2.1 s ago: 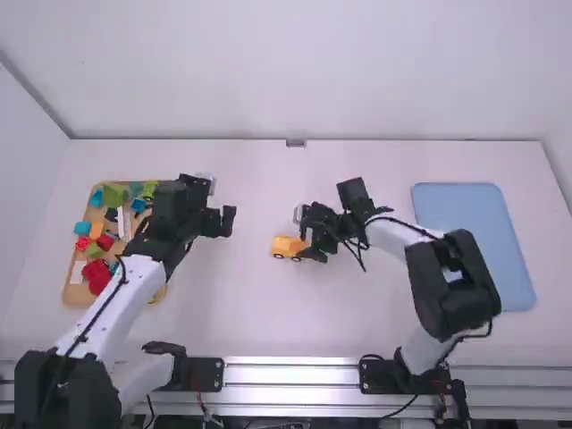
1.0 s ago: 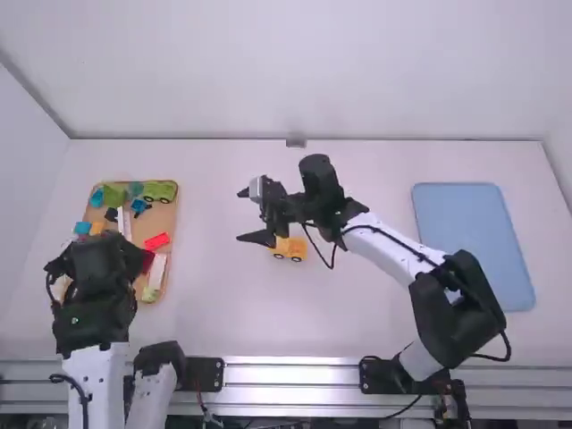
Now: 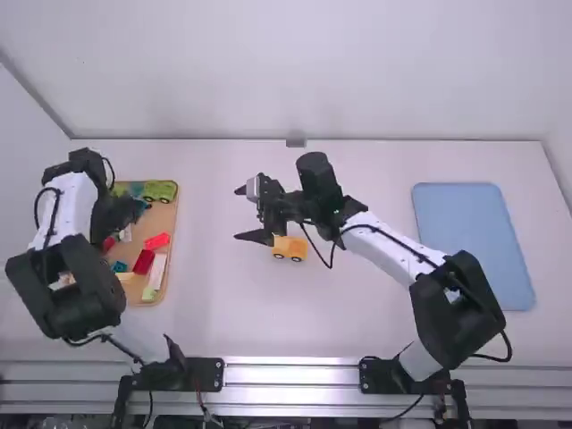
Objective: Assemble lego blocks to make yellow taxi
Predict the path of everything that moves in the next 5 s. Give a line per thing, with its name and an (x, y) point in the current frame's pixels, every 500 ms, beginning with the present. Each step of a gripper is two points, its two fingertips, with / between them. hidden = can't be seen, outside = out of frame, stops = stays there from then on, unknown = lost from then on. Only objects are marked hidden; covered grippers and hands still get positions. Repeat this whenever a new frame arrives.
small yellow lego block: (124, 278) (124, 278) hidden hidden hidden (209, 193) hidden hidden hidden hidden hidden
robot's left gripper: (104, 255)/(132, 226) (114, 289)/(128, 263) (126, 286)/(133, 270) (130, 280)/(132, 273) (113, 240)/(117, 233) (206, 197)/(213, 198) (246, 191)/(252, 196) (252, 196)/(258, 202) (264, 200)/(269, 205) (270, 200)/(275, 206) (272, 200)/(277, 205)
robot's right gripper: (236, 235)/(236, 193) (238, 232)/(239, 190) (240, 234)/(240, 193) (240, 234)/(240, 193) (254, 197)/(268, 164) (258, 199)/(272, 171) (273, 185)/(284, 168) (274, 199)/(283, 190) (273, 203)/(285, 193) (274, 202)/(284, 192) (271, 203)/(280, 194)

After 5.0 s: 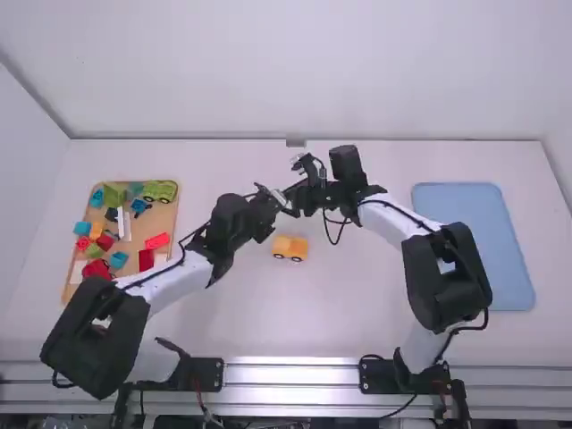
small yellow lego block: hidden hidden hidden (284, 207) (283, 207) (283, 207) (292, 209) (309, 212) (332, 234) (331, 249) (330, 249)
robot's left gripper: (272, 200)/(277, 205) (273, 197)/(278, 203) (261, 185)/(291, 208) (266, 186)/(284, 215) (281, 206)/(286, 227) (282, 209)/(284, 215) (287, 211)/(291, 219) (304, 212)/(309, 220) (327, 235)/(329, 244) (324, 243)/(326, 256) (320, 212)/(329, 244)
robot's right gripper: (271, 203)/(280, 194) (272, 200)/(277, 195) (276, 194)/(281, 190) (289, 203)/(291, 196) (282, 209)/(281, 199) (282, 213)/(280, 196) (313, 170)/(334, 142) (346, 217)/(384, 203) (362, 245)/(406, 230) (365, 245)/(410, 231) (375, 233)/(422, 223)

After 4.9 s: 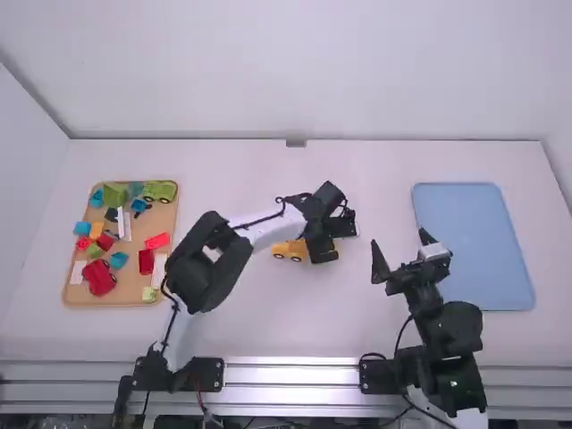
robot's left gripper: (324, 224)/(331, 256) (274, 172)/(298, 201) (214, 189)/(248, 210) (191, 192)/(231, 205) (194, 192)/(233, 205) (194, 191)/(234, 204) (194, 187)/(233, 199) stops
robot's right gripper: (374, 239)/(420, 229) (343, 221)/(374, 192) (334, 243)/(342, 210) (325, 258)/(331, 228) (328, 257)/(332, 236) (327, 253)/(332, 242) (324, 250)/(332, 247) (324, 249)/(333, 251) (324, 241)/(330, 247) (319, 227)/(333, 254) (304, 218)/(318, 247)

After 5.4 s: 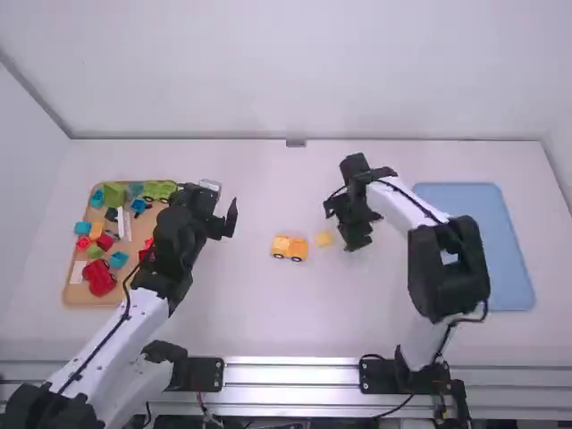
small yellow lego block: (324, 240) (324, 240) (324, 240) (324, 240) (324, 240) (325, 240) (325, 242) (321, 246) (307, 243) (303, 238) (302, 242)
robot's left gripper: (194, 187)/(233, 199) (195, 192)/(233, 207) (242, 202)/(266, 233) (281, 228)/(286, 265) (285, 230)/(284, 264) (286, 230)/(283, 266) (285, 230)/(283, 265) (284, 227)/(285, 261) (291, 240)/(290, 266) (290, 238)/(291, 256) (290, 237)/(291, 256)
robot's right gripper: (329, 217)/(347, 247) (336, 185)/(374, 175) (336, 223)/(342, 185) (336, 231)/(341, 192) (321, 254)/(322, 224) (327, 252)/(327, 227) (324, 247)/(323, 238) (323, 251)/(321, 243) (306, 248)/(304, 240) (306, 237)/(305, 229) (303, 245)/(303, 236)

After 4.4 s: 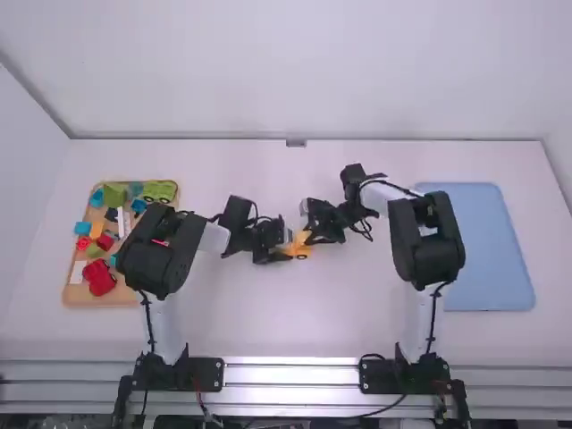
robot's left gripper: (290, 238)/(291, 257) (290, 237)/(291, 256) (291, 243)/(291, 262) (291, 243)/(291, 262) (291, 243)/(291, 262) (291, 243)/(291, 262) (291, 243)/(291, 262) (291, 243)/(290, 262) (288, 241)/(288, 260) (291, 235)/(291, 266) (266, 216)/(277, 247)
robot's right gripper: (305, 241)/(304, 233) (302, 238)/(302, 229) (303, 247)/(303, 238) (300, 253)/(300, 244) (300, 252)/(300, 243) (306, 255)/(306, 239) (302, 247)/(302, 247) (303, 246)/(303, 246) (296, 246)/(296, 246) (310, 228)/(322, 194) (297, 222)/(310, 186)

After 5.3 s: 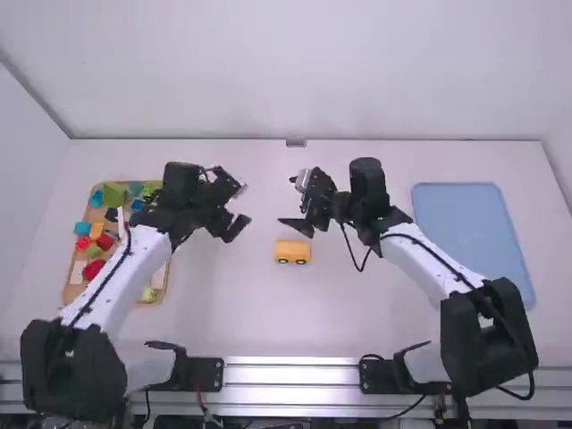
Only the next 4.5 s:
robot's left gripper: (216, 195)/(245, 218) (141, 214)/(184, 205) (96, 245)/(138, 218) (61, 279)/(94, 241) (37, 263)/(67, 227) (45, 227)/(81, 202) (76, 227)/(98, 220) (83, 224)/(102, 220) (88, 231)/(105, 228) (94, 232)/(110, 229)
robot's right gripper: (278, 219)/(288, 181) (245, 212)/(250, 172) (236, 215)/(240, 174) (237, 210)/(246, 170) (238, 208)/(247, 168) (239, 208)/(248, 168) (240, 210)/(249, 171) stops

